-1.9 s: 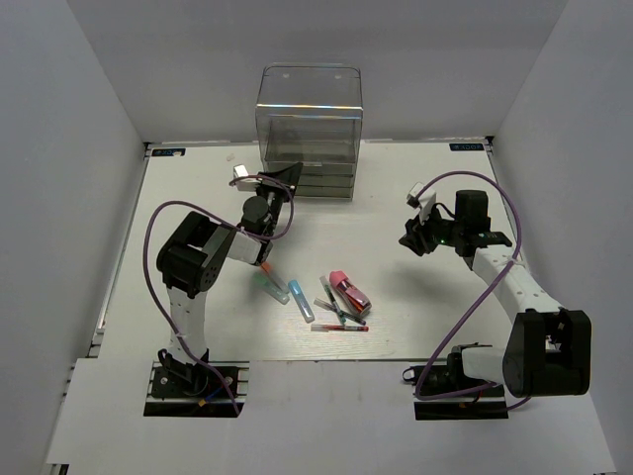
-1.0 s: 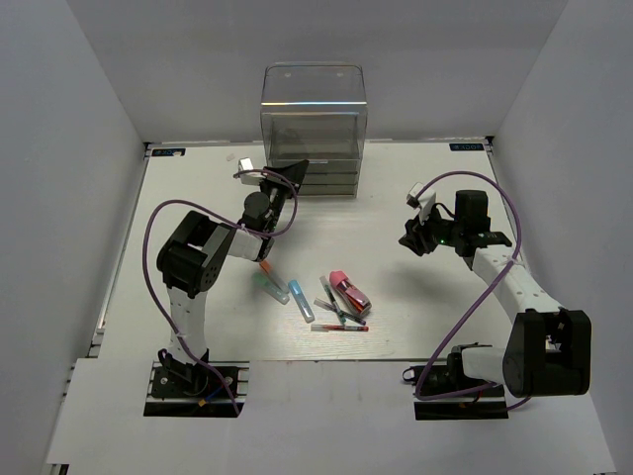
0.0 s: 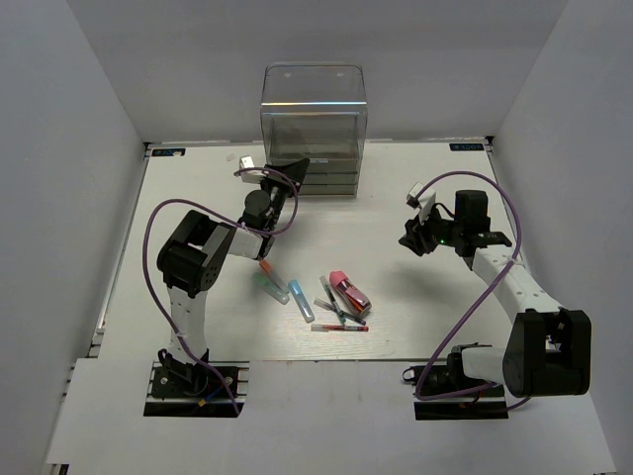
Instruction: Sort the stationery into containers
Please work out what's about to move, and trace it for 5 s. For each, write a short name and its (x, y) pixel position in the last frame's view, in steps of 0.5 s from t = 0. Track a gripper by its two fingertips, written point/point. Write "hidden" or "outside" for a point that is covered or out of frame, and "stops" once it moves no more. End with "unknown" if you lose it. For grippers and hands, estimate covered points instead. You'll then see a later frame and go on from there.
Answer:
pink-capped tube of pens: (350, 292) (350, 292) (350, 292) (350, 292) (350, 292) (350, 292) (350, 292) (355, 289) (359, 286) (361, 259) hidden
robot's left gripper: (306, 161)/(308, 159) (306, 161)/(308, 159) (307, 158)/(309, 156) (307, 151)/(309, 149) stops
robot's right gripper: (399, 240)/(407, 230) (399, 240)/(407, 230) (392, 248)/(408, 226) (381, 257)/(391, 235) (356, 272)/(365, 252) (343, 284)/(356, 263) (338, 289)/(350, 271) (344, 290)/(352, 277) (345, 288)/(352, 276) (348, 249)/(352, 234) (344, 213)/(345, 197)

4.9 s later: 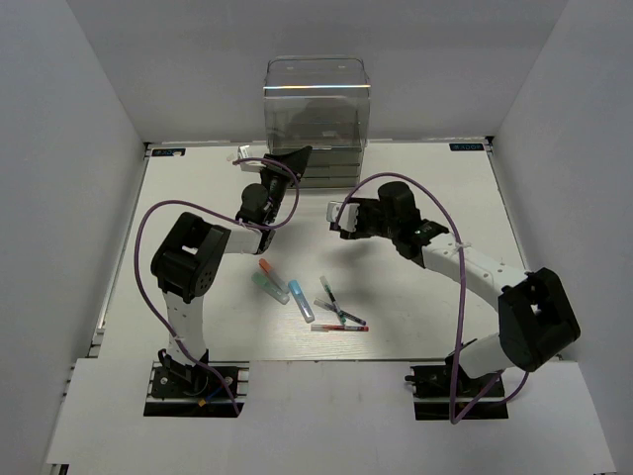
pink-capped tube of pens: hidden (346, 193) (335, 179) (333, 164) (332, 149) (335, 141) (337, 139) (337, 140) (338, 140) (327, 132) (322, 130)
robot's right gripper: (345, 220)/(347, 204) (337, 199)/(337, 185) (328, 188)/(326, 176) (325, 165)/(323, 155) (326, 156)/(324, 146) (329, 148)/(327, 138) (331, 144)/(331, 133) (330, 146)/(332, 133) (330, 146)/(334, 132) (331, 154)/(336, 134) (330, 165)/(335, 145)

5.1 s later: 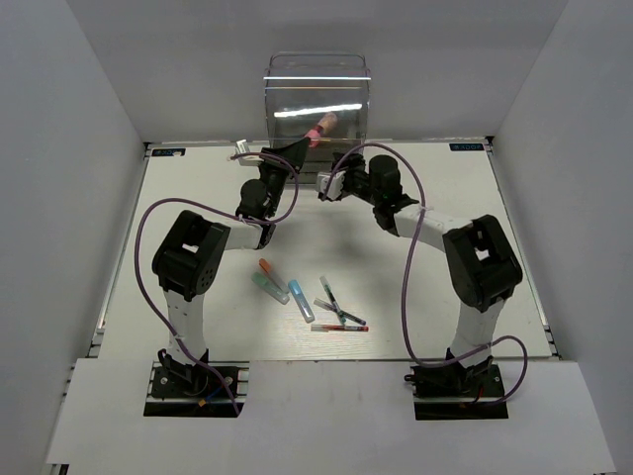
pink-capped tube of pens: (321, 130) (330, 133) stops
clear organizer drawer: (316, 149) (316, 149) (316, 149) (316, 149) (316, 149) (316, 149) (316, 149) (316, 151) (316, 156) (315, 166) (315, 169)
robot's left gripper: (306, 139)/(307, 138) (305, 148)/(306, 147) (301, 163)/(305, 158) (306, 175)/(310, 168) (307, 173)/(311, 167) (309, 170)/(311, 164) (309, 164)/(311, 158) (310, 162)/(311, 161) (309, 167)/(309, 166) (309, 181)/(309, 180) (309, 189)/(311, 182)
robot's right gripper: (331, 170)/(334, 154) (344, 196)/(344, 194) (357, 222)/(370, 198) (376, 223)/(379, 220) (379, 222)/(382, 219) (379, 222)/(382, 219) (379, 224)/(382, 220) (379, 224)/(382, 220) (376, 227)/(383, 219) (368, 242)/(375, 231) (350, 260)/(357, 245)

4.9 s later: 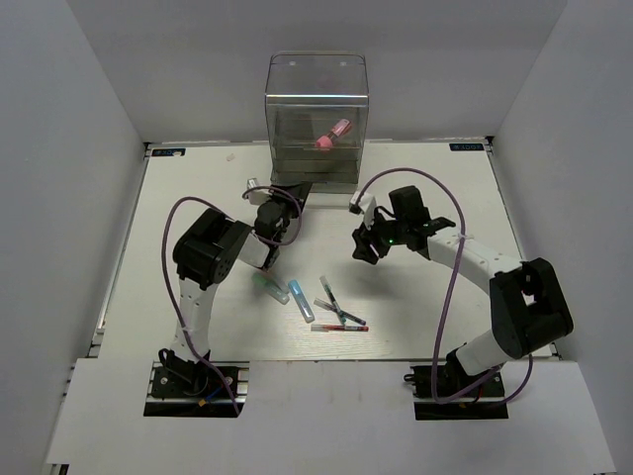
green pen: (333, 300) (333, 300) (333, 300) (333, 300) (336, 298) (339, 261) (327, 205) (317, 173) (321, 174) stops
robot's left gripper: (309, 187)/(310, 182) (303, 196)/(311, 185) (278, 222)/(298, 208) (249, 256)/(271, 237) (239, 270)/(259, 249) (252, 266)/(262, 257) (284, 251)/(294, 250) (310, 250)/(320, 260) (326, 263)/(335, 277) (331, 285)/(337, 300) (339, 292)/(342, 308)
robot's right gripper: (353, 255)/(360, 241) (341, 271)/(349, 254) (331, 285)/(338, 271) (328, 290)/(336, 276) (326, 291)/(330, 285) (331, 260)/(331, 260) (311, 150)/(311, 150) (312, 169)/(312, 168) (316, 180)/(318, 168) (348, 200)/(352, 192) (370, 227)/(377, 218)

